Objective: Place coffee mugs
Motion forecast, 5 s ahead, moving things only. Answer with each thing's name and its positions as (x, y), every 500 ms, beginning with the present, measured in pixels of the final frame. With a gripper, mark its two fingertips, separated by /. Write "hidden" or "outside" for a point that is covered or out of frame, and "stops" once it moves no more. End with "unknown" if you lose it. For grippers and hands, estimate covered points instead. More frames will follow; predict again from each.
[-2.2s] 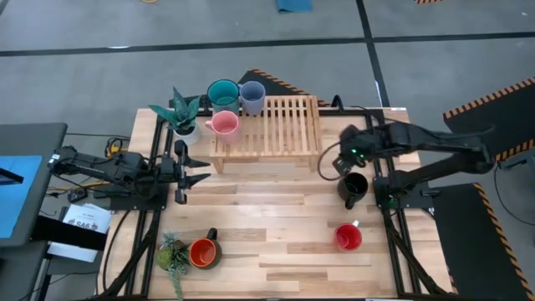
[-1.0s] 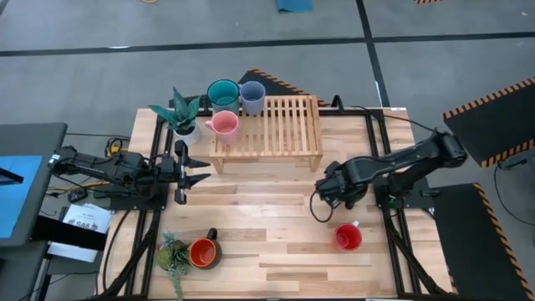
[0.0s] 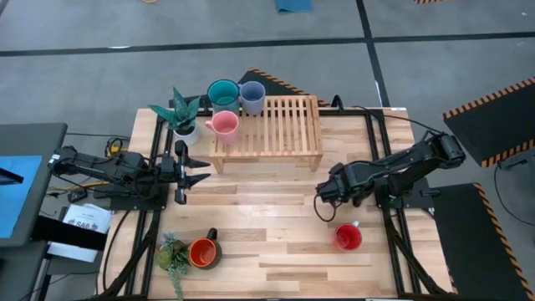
black mug: (355, 188) (347, 186) (315, 186) (266, 143) (262, 131) (258, 131) (256, 130) stops
robot's right gripper: (347, 190)/(354, 184) (348, 187)/(349, 186) (312, 197)/(312, 195) (265, 154)/(266, 153) (260, 142)/(261, 141) (254, 145)/(256, 140) (250, 142)/(253, 135) (252, 140)/(255, 129) (277, 135)/(281, 123) (311, 158)/(314, 148) (316, 166)/(318, 156)

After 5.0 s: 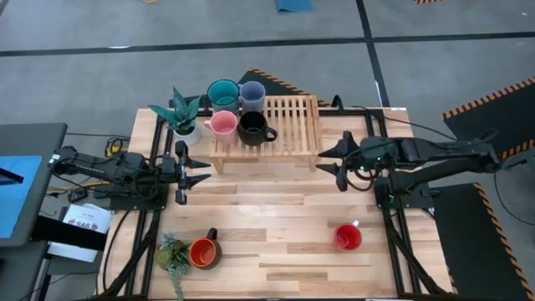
red mug with white handle: (348, 237) (348, 237) (348, 237) (348, 237) (348, 237) (348, 238) (315, 232) (293, 137) (293, 106) (288, 106) (288, 108)
robot's right gripper: (316, 166)/(318, 156) (314, 195)/(316, 186) (338, 230)/(340, 220) (340, 231)/(341, 220) (344, 234)/(343, 223) (346, 231)/(346, 228) (314, 221)/(314, 219) (303, 128)/(304, 127) (301, 99)/(303, 99) (292, 98)/(294, 97) (296, 104)/(297, 103)

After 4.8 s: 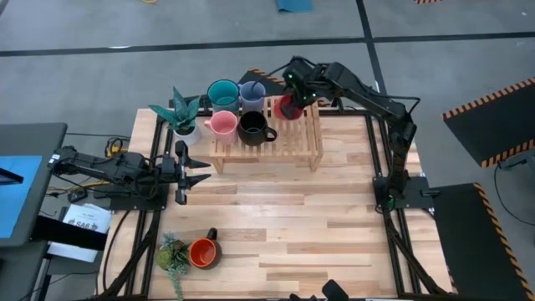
robot's right gripper: (295, 102)/(296, 101) (294, 105)/(295, 104) (289, 104)/(291, 102) (288, 103)/(290, 102) (287, 103)/(290, 101) (287, 102)/(289, 100) (285, 104)/(291, 99) (283, 101)/(288, 96) stops

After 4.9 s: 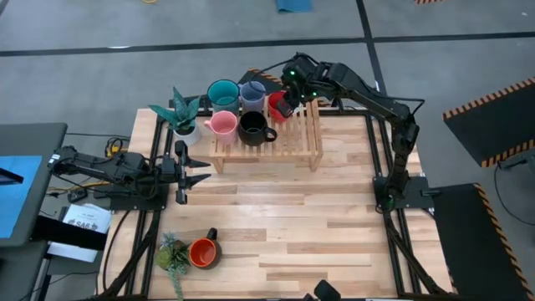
dark mug with orange interior: (206, 252) (206, 252) (206, 252) (206, 252) (206, 252) (206, 252) (206, 252) (206, 252) (212, 244) (221, 232) (231, 221)
robot's left gripper: (211, 165)/(211, 174) (211, 165)/(211, 173) (210, 165)/(211, 173) (206, 168)/(206, 176) (208, 180)/(206, 188) (216, 210)/(212, 217) (212, 233)/(208, 241) (213, 235)/(208, 250) (209, 232)/(207, 247) (209, 229)/(210, 234) (221, 224)/(221, 224)
robot's right gripper: (285, 99)/(290, 94) (297, 98)/(302, 92) (317, 125)/(322, 118) (318, 142)/(322, 136) (309, 155)/(311, 148) stops

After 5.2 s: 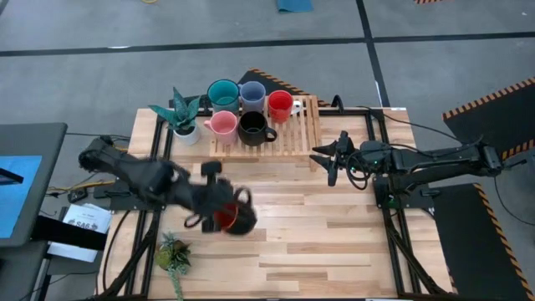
dark mug with orange interior: (235, 216) (268, 160) (293, 142) (293, 131) (290, 130) (287, 131) (291, 130) stops
robot's left gripper: (234, 199)/(234, 199) (264, 136)/(264, 136) (292, 120)/(292, 120) (290, 113)/(290, 113) (287, 115)/(287, 116) (284, 117)/(284, 119) (287, 114)/(288, 119) (291, 107)/(293, 115) (276, 105)/(278, 110) (238, 137)/(238, 137) (204, 169)/(204, 169)
robot's right gripper: (309, 155)/(312, 148) (308, 157)/(310, 149) (310, 161)/(312, 153) (317, 164)/(318, 156) stops

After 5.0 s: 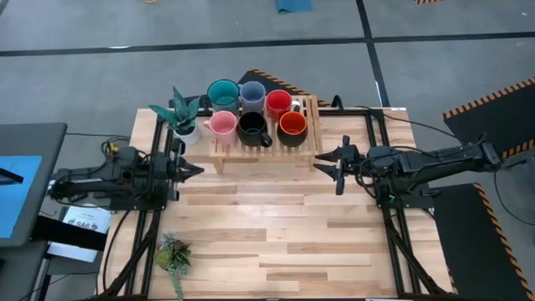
robot's left gripper: (204, 169)/(204, 169) (205, 180)/(205, 180) (205, 181)/(205, 181) (206, 180)/(206, 180) (206, 180)/(206, 180) (205, 181)/(205, 181) (208, 185)/(208, 185) stops
robot's right gripper: (313, 164)/(314, 156) (313, 164)/(314, 157) (313, 166)/(315, 158) (315, 164)/(316, 158) (320, 164)/(320, 162) (327, 171)/(327, 171) (328, 175)/(328, 175) stops

